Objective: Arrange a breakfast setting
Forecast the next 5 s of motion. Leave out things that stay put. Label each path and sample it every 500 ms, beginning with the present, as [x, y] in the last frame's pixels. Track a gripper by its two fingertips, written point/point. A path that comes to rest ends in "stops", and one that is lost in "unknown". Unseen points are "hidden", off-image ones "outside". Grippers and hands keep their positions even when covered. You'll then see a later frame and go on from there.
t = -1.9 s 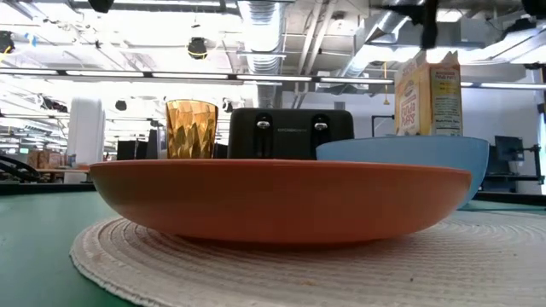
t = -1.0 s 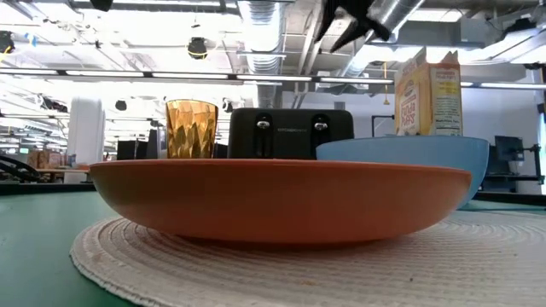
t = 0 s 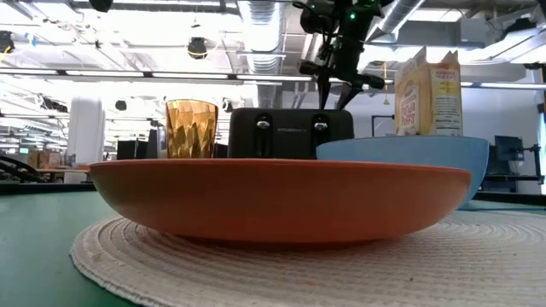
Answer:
toasted bagel half: hidden hidden hidden hidden [323, 108] [322, 84] hidden hidden hidden [348, 15] [327, 51]
robot's right gripper: [318, 118]/[333, 121] [314, 128]/[328, 130] [315, 132]/[324, 133] [317, 131]/[324, 133] [319, 112]/[326, 113] [319, 80]/[326, 81] [325, 3]/[332, 8] outside outside outside [321, 46]/[332, 70]

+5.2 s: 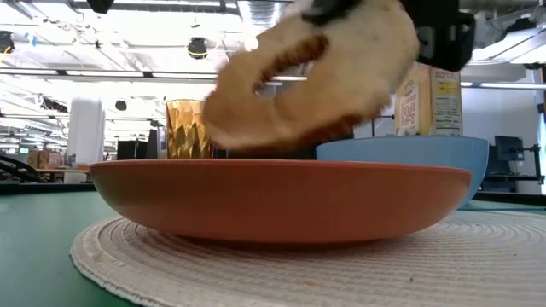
toasted bagel half: [313, 75] [313, 98] [314, 120] hidden hidden hidden hidden hidden hidden hidden hidden
robot's left gripper: outside outside outside outside outside outside outside outside [134, 49]/[127, 36] [131, 89]/[126, 80] [128, 98]/[123, 89]
robot's right gripper: [309, 53]/[320, 77] [304, 82]/[313, 102] [308, 97]/[316, 116] [305, 95]/[320, 129] [290, 17]/[303, 64] outside outside outside outside outside outside

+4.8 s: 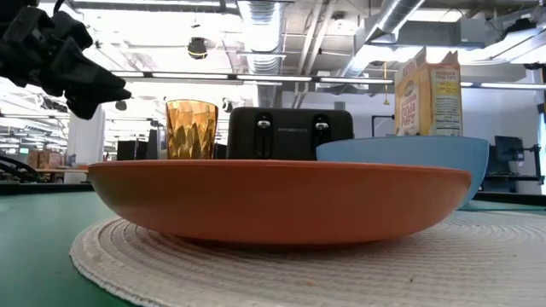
robot's left gripper: [130, 95]/[125, 86] [129, 98]/[124, 90] [127, 105]/[122, 97] stops
robot's right gripper: outside outside outside outside/[447, 12] [456, 23]/[470, 35] [446, 28]/[469, 42] [424, 44]/[464, 59] [435, 68]/[475, 84] [434, 94]/[470, 111] [424, 116]/[458, 130] [414, 132]/[446, 144]

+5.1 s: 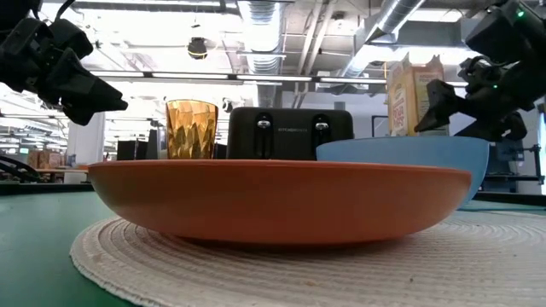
robot's right gripper: [414, 134]/[446, 145] [417, 140]/[449, 147] [414, 138]/[446, 145] [415, 141]/[447, 146] [425, 147]/[458, 154] [427, 142]/[462, 147] [415, 146]/[450, 150] [407, 151]/[440, 153] [407, 146]/[438, 151] [403, 148]/[423, 152] [403, 140]/[418, 143]

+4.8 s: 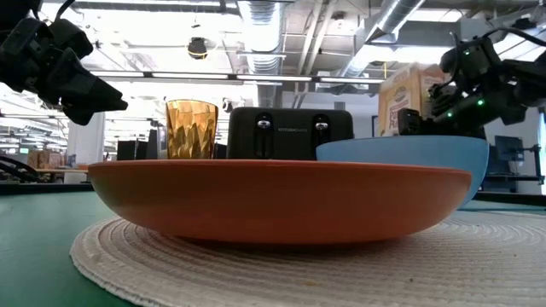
yellow Panda Pops cereal box: [413, 121] [413, 115] [410, 98] [408, 68] [415, 52] [428, 48] [444, 53] [446, 55] [444, 65] stops
robot's right gripper: [401, 145]/[419, 148] [406, 139]/[421, 141] [407, 124]/[420, 123] [399, 82]/[408, 83] [412, 50]/[414, 52] [450, 58]/[439, 55] [473, 81]/[452, 73] [467, 82]/[445, 72] [456, 83]/[434, 71] [452, 80]/[431, 68] [451, 79]/[431, 68]

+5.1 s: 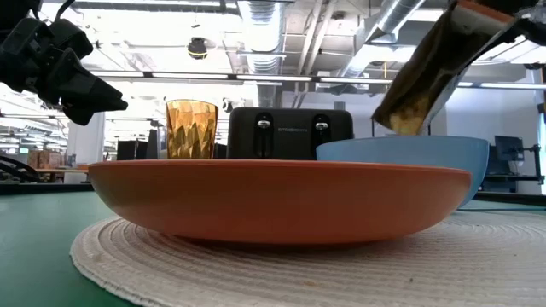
yellow Panda Pops cereal box: [444, 65] [443, 64] [442, 65] [440, 67] [438, 67] [438, 65] [437, 65] [438, 65] [436, 64] [433, 61] [428, 56]
robot's right gripper: [451, 80]/[430, 68] [449, 80]/[428, 68] [448, 78]/[428, 66] [446, 79]/[426, 67] [445, 79]/[425, 68] [444, 80]/[424, 68] [442, 79]/[422, 66] [440, 79]/[420, 66] [438, 78]/[419, 65] [442, 80]/[422, 68] [460, 78]/[440, 67]

